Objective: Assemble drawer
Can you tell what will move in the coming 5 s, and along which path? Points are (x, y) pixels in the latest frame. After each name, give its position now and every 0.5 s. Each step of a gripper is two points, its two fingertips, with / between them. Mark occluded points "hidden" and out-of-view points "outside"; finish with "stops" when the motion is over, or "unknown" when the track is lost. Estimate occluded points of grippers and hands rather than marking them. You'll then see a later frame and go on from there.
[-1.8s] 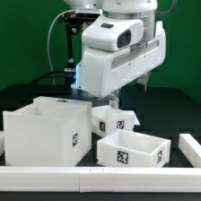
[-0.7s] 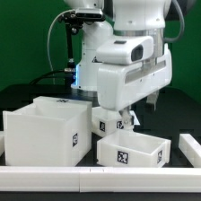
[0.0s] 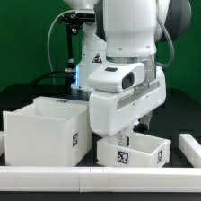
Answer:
small white drawer tray without knob: (134, 150) (132, 150) (128, 115) (125, 87) (102, 74) (84, 74) (62, 86) (42, 103) (35, 116) (35, 119) (35, 119)
gripper: (124, 145)/(143, 132) (134, 138)/(136, 137) (141, 97)/(142, 97) (127, 76)/(128, 76) (105, 64)/(106, 63) (85, 66)/(86, 65) (51, 79)/(52, 78) (46, 90)/(46, 89) (35, 107)/(36, 106) (33, 108)/(37, 104) (43, 79)/(62, 73)

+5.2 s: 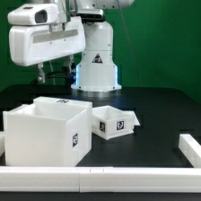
gripper: (45, 80)/(64, 74) (47, 78)/(68, 73) (59, 71)/(86, 67) (60, 70)/(89, 67) (62, 77)/(95, 71) (55, 87)/(91, 83) (33, 91)/(70, 90) (76, 97)/(114, 93) (63, 99)/(100, 96) (57, 121)/(93, 120) (63, 130)/(98, 130)

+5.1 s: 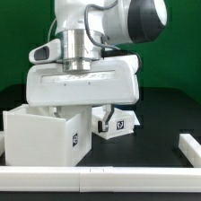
large white drawer housing: (48, 133) (48, 133) (51, 133) (62, 123) (71, 110) (79, 97) (85, 92) (90, 86) (96, 88) (103, 94) (111, 99)
gripper: (64, 132)/(99, 132) (74, 132)/(87, 132) (78, 131)/(82, 131) (89, 119)/(93, 119) (85, 103)/(89, 103) (107, 91)/(111, 91) (110, 86)/(114, 86) (119, 79)/(123, 79) (126, 83)/(130, 83) (128, 89)/(132, 89) (138, 97)/(142, 97)

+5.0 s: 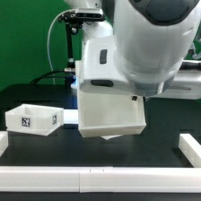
large white drawer housing: (111, 99) (111, 102) (101, 105) (96, 111) (95, 114) (95, 117) (95, 121) stops
gripper: (138, 97)/(142, 97) (141, 101)/(144, 101) (126, 100)/(130, 100) (123, 113)/(127, 114) (118, 115)/(131, 116) (108, 120)/(141, 124) (115, 131)/(155, 132) (107, 92)/(148, 91) (85, 76)/(124, 75) (52, 79)/(89, 77) (45, 93)/(79, 93)

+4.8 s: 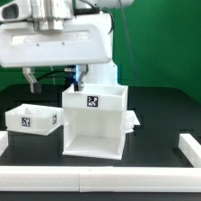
large white drawer housing: (95, 121) (98, 121) (98, 121) (98, 121) (98, 121) (108, 124) (145, 131) (167, 137) (176, 138) stops
gripper: (40, 91)/(74, 91) (46, 92)/(80, 92) (51, 87)/(85, 86) (51, 98)/(83, 98) (56, 99)/(78, 99) (71, 100)/(73, 100) (120, 102)/(121, 102) (142, 104)/(142, 105) (150, 105)/(151, 105) (148, 103)/(152, 107) (134, 77)/(150, 79)

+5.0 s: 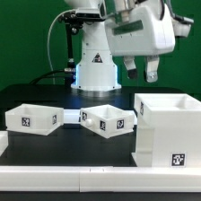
small white drawer tray without knob: (35, 119) (35, 119) (35, 119) (35, 119) (35, 119) (34, 119) (32, 119) (33, 118) (33, 117) (33, 116) (32, 110)
gripper: (134, 77)/(150, 79) (110, 75)/(134, 73) (71, 85)/(95, 85) (53, 98)/(77, 99) (43, 101)/(68, 104) (32, 104)/(56, 107) (38, 112)/(61, 117) (42, 115)/(65, 120) (47, 118)/(62, 122) (54, 120)/(55, 120) (57, 116)/(59, 116)

